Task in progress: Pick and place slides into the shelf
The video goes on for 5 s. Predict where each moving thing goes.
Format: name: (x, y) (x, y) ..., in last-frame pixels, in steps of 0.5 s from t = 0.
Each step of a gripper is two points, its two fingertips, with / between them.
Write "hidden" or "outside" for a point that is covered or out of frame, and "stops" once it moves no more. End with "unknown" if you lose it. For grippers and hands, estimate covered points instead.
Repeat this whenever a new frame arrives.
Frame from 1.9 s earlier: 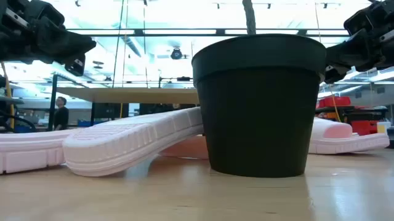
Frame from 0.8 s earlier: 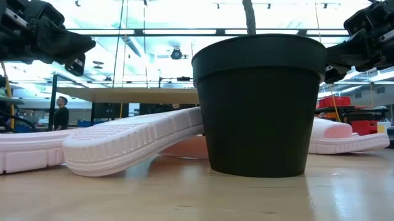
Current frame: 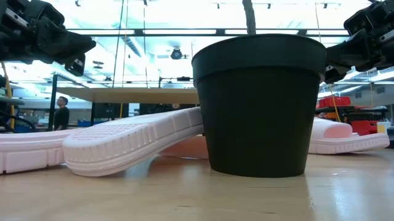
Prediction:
robot's left gripper: (94, 44)/(90, 41) (94, 45)/(90, 41) (94, 45)/(90, 41) (94, 44)/(90, 41) (94, 44)/(90, 41) (94, 44)/(90, 41) (94, 44)/(90, 41) (94, 44)/(90, 41) (94, 44)/(90, 41) (94, 42)/(90, 40) (94, 28)/(91, 26)
robot's right gripper: (317, 56)/(316, 56) (317, 56)/(316, 56) (317, 56)/(316, 56) (317, 56)/(316, 56) (317, 56)/(316, 56) (317, 56)/(316, 56) (317, 56)/(316, 56) (317, 56)/(316, 56) (317, 56)/(316, 56) (317, 56)/(316, 56) (308, 49)/(307, 49)

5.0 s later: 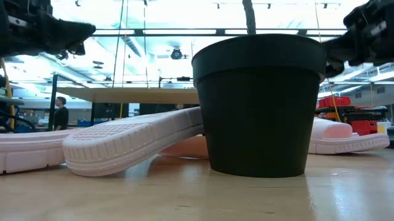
robot's left gripper: (94, 28)/(91, 26) (101, 19)/(100, 17) (96, 3)/(95, 0) (109, 3)/outside outside outside outside outside outside outside outside
robot's right gripper: (308, 49)/(307, 49) (310, 9)/(310, 10) outside (295, 0)/(295, 1) outside (315, 13)/(319, 17) (319, 23)/(326, 29) (322, 31)/(334, 38) (320, 35)/(333, 43) (316, 39)/(329, 46) (312, 43)/(326, 50)

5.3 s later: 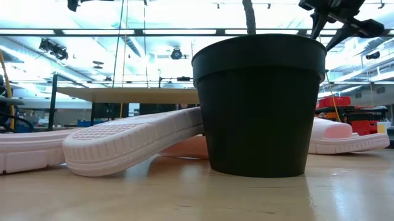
robot's left gripper: outside outside outside (113, 1)/outside (111, 6)/(113, 1) (110, 10)/(112, 5) (109, 11)/(111, 7) (110, 10)/(112, 5) (110, 9)/(112, 4) (111, 6)/(113, 0) (111, 5)/(113, 0)
robot's right gripper: (309, 48)/(322, 54) (307, 51)/(321, 57) (304, 55)/(319, 61) (304, 66)/(318, 70) (308, 81)/(323, 84) (297, 101)/(312, 107) (298, 106)/(314, 112) (302, 105)/(317, 112) (340, 96)/(358, 103) (367, 102)/outside (366, 115)/outside

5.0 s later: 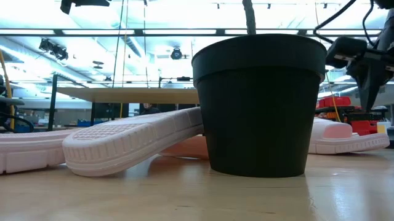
pink slide sandal: (329, 138) (324, 139) (306, 138) (298, 109) (305, 48) (266, 12) (242, 1) (221, 2) (200, 4) (185, 6) (177, 9)
robot's left gripper: (111, 5)/(113, 0) (111, 5)/(113, 0) (111, 5)/outside (112, 3)/outside (112, 3)/outside (113, 1)/outside outside outside outside outside (138, 4)/outside
robot's right gripper: (366, 115)/outside (365, 142)/outside (340, 149)/(350, 152) (337, 116)/(339, 118) (340, 24)/(342, 25) outside outside outside outside (229, 12)/(229, 13) (220, 13)/(221, 14)

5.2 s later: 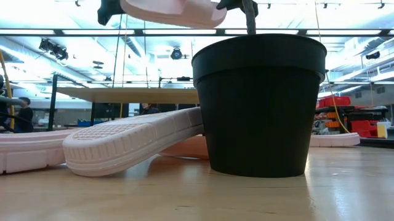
pink slide sandal: (174, 10) (174, 9) (174, 8) (173, 13) (169, 25) (166, 36) (168, 48) (171, 59) (176, 71) (184, 77) (185, 75)
robot's left gripper: (142, 12)/outside (146, 11)/outside (146, 9)/(147, 4) (147, 15)/(148, 10) (148, 20)/(150, 16) (154, 32)/(156, 27) (166, 54)/(168, 49) (171, 61)/(173, 57) (173, 73)/(175, 69) (178, 74)/(179, 70) (179, 71)/(180, 67)
robot's right gripper: (218, 9)/(218, 10) (217, 8)/(217, 9) (219, 4)/(222, 14) outside outside outside outside outside outside stops

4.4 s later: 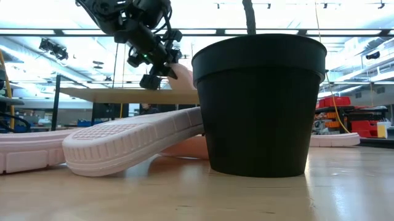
pink slide sandal: (184, 78) (185, 75) (186, 73) (189, 74) (199, 77) (197, 76) (196, 77) (196, 77) (197, 77) stops
robot's left gripper: (177, 76)/(179, 72) (179, 72)/(181, 68) (178, 71)/(180, 67) (180, 73)/(181, 69) (192, 74)/(194, 70) (189, 76)/(191, 72) (189, 76)/(191, 72) (189, 76)/(191, 72) (189, 76)/(191, 72) (192, 83)/(194, 78) (192, 84)/(194, 77)

